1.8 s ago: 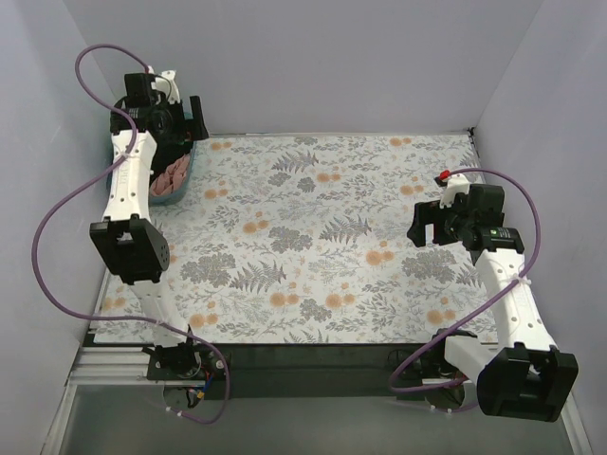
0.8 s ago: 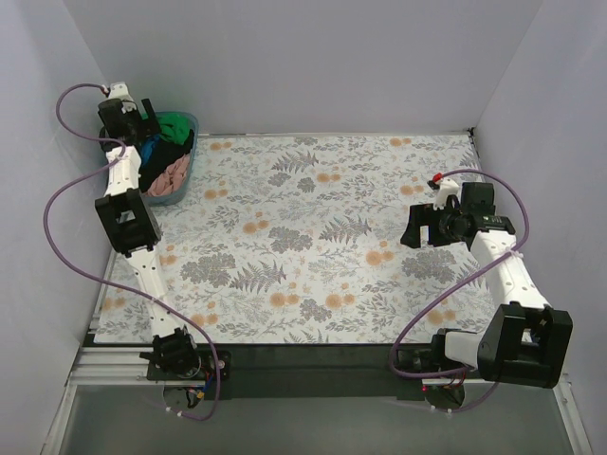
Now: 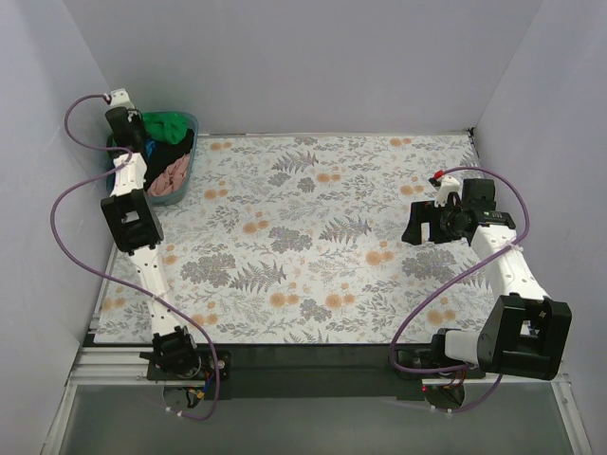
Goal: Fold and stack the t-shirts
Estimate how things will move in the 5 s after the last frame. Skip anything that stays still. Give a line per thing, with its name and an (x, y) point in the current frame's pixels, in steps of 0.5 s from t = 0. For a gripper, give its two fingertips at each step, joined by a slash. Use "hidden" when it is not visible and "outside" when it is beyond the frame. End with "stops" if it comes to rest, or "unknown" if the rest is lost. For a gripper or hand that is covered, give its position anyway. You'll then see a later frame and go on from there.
green t-shirt: (154, 133) (140, 104) (140, 79) (195, 144) (253, 220) (255, 227) (255, 227) (266, 222) (280, 215) (306, 201) (319, 187)
robot's left gripper: (135, 128)/(140, 126) (115, 86)/(121, 84) (107, 16)/(114, 15) (185, 17)/(191, 20) (232, 149)/(249, 153) (207, 199)/(227, 202) (200, 255)/(221, 255) (209, 261)/(222, 261) (213, 235)/(215, 235) (198, 197)/(200, 197) (184, 199)/(186, 200)
robot's right gripper: (403, 237)/(430, 234) (402, 236)/(429, 233) (408, 232)/(436, 228) (422, 225)/(452, 223) (423, 224)/(452, 223) (366, 229)/(385, 219) (302, 224)/(314, 217) (292, 222)/(297, 219) (332, 193)/(332, 193) (398, 157)/(398, 157) (462, 148)/(462, 148)

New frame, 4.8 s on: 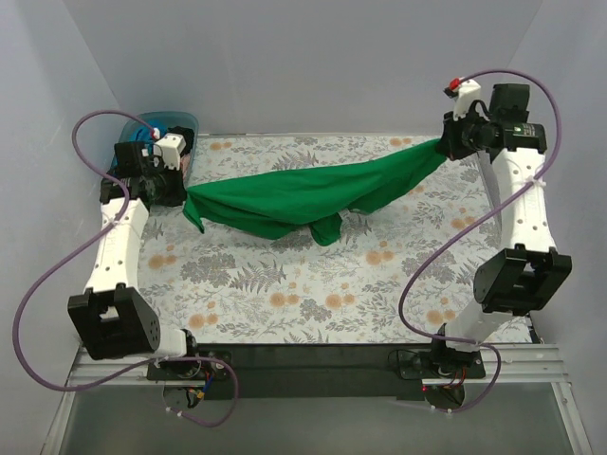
green t-shirt: (313, 194) (330, 174) (321, 216) (311, 245) (311, 245) (311, 245) (311, 245) (311, 245) (315, 238) (326, 220) (336, 203)
robot's left gripper: (185, 195)/(187, 196) (182, 150)/(185, 151) (194, 226)/(203, 235) (214, 231)/(228, 242) (262, 182)/(274, 187) (277, 189)/(287, 191) (286, 195)/(295, 197) (291, 197)/(295, 198) (289, 191)/(290, 191) (248, 160)/(250, 160) (209, 150)/(211, 151)
robot's right gripper: (438, 148)/(438, 148) (477, 115)/(477, 115) (460, 194)/(460, 194) (436, 262)/(436, 262) (435, 263)/(435, 263) (436, 259)/(436, 259) (437, 258)/(437, 258) (437, 258)/(437, 258) (437, 256)/(437, 256) (454, 218)/(454, 218) (485, 169)/(485, 169)

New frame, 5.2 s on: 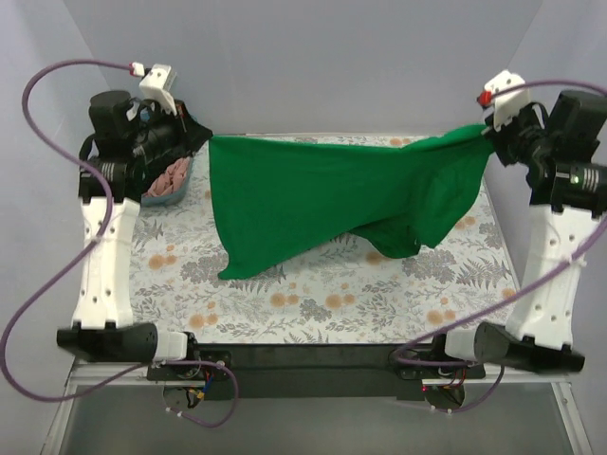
green t-shirt: (341, 194) (345, 109) (363, 87) (340, 153) (328, 188) (323, 207) stops
robot's left gripper: (209, 129)/(211, 130) (221, 47)/(223, 47) (188, 24)/(191, 25) (226, 187)/(228, 188) (225, 217)/(226, 218) (218, 271)/(224, 284) (233, 236)/(241, 246) stops
robot's right gripper: (494, 131)/(494, 131) (491, 40)/(491, 40) (527, 2)/(527, 2) (438, 167)/(438, 167) (431, 225)/(431, 225) (418, 289)/(417, 256) (391, 269)/(394, 261) (383, 276)/(390, 270) (381, 270)/(388, 264) (376, 273)/(376, 273) (382, 263)/(387, 256)

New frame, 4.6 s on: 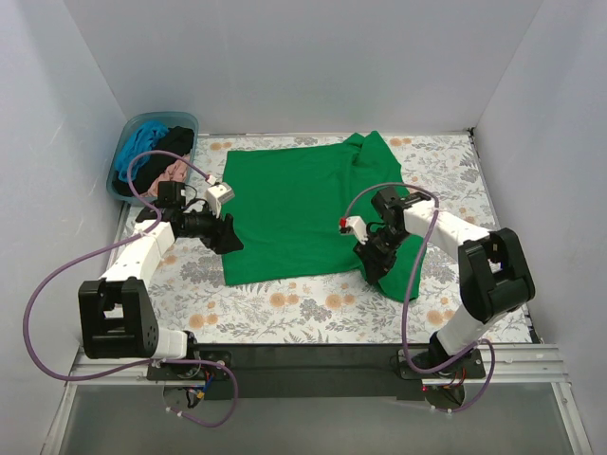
green t-shirt: (322, 211) (322, 211) (327, 225) (334, 243) stops
robot's left gripper: (234, 236)/(244, 246) (231, 240)/(241, 244) (225, 250)/(235, 253) (219, 235)/(230, 239) (233, 194)/(244, 195) (229, 205)/(239, 205) (225, 187)/(238, 188) (224, 175)/(242, 175) (215, 180)/(234, 179) (217, 185)/(235, 184) (220, 180)/(232, 179)
robot's right gripper: (369, 283)/(371, 279) (394, 244)/(398, 240) (416, 257)/(419, 255) (418, 221)/(423, 217) (400, 182)/(403, 181) (404, 197)/(407, 196) (415, 174)/(425, 170) (404, 168)/(416, 166) (391, 170)/(403, 168) (393, 168)/(393, 168) (393, 167)/(393, 167)

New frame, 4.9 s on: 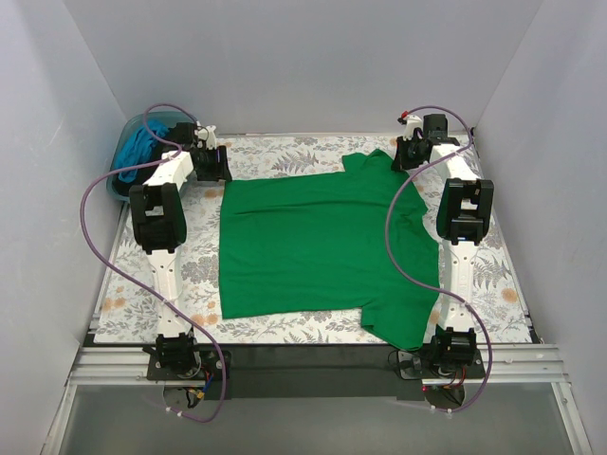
green t-shirt: (333, 246) (333, 246) (333, 244) (333, 241) (333, 242) (333, 251) (333, 257) stops
robot's left gripper: (219, 180)/(232, 179) (228, 182)/(233, 181) (229, 178)/(231, 177) (227, 176)/(229, 176) (223, 174)/(225, 174) (222, 193)/(224, 194) (222, 207)/(224, 208) (222, 218)/(223, 218) (218, 221)/(227, 224) (259, 163)/(270, 167) (318, 179)/(328, 181)
robot's right gripper: (393, 167)/(393, 167) (393, 167)/(393, 167) (395, 162)/(395, 162) (403, 145)/(403, 145) (407, 149)/(407, 149) (411, 163)/(411, 163) (412, 182)/(412, 182) (410, 200)/(410, 200) (403, 214)/(418, 207) (418, 164)/(430, 161) (404, 176)/(414, 176)

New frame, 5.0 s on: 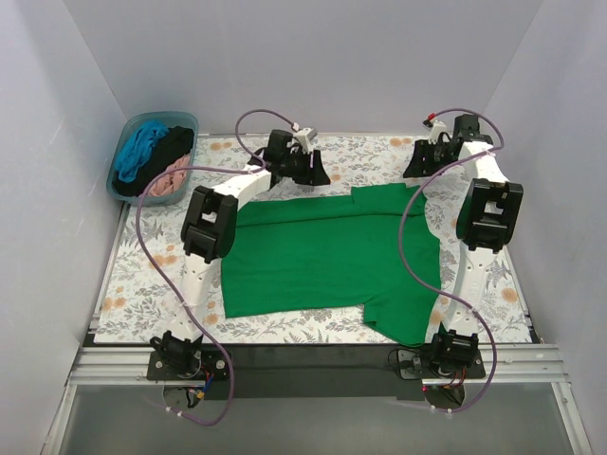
robot's left gripper: (321, 180)/(331, 182) (341, 188)/(351, 187) (353, 190)/(362, 189) (353, 196)/(354, 196) (352, 198)/(353, 199) (352, 209)/(353, 210) (353, 235)/(354, 237) (333, 220)/(338, 226) (333, 218)/(341, 225) (352, 229)/(362, 235) (361, 236)/(367, 241)
robot's right gripper: (403, 176)/(413, 176) (400, 186)/(408, 186) (399, 186)/(406, 187) (402, 184)/(402, 184) (404, 187)/(404, 187) (407, 196)/(407, 196) (408, 221)/(408, 221) (417, 231)/(418, 230) (406, 216)/(414, 211) (403, 222)/(408, 220) (408, 237)/(409, 236)

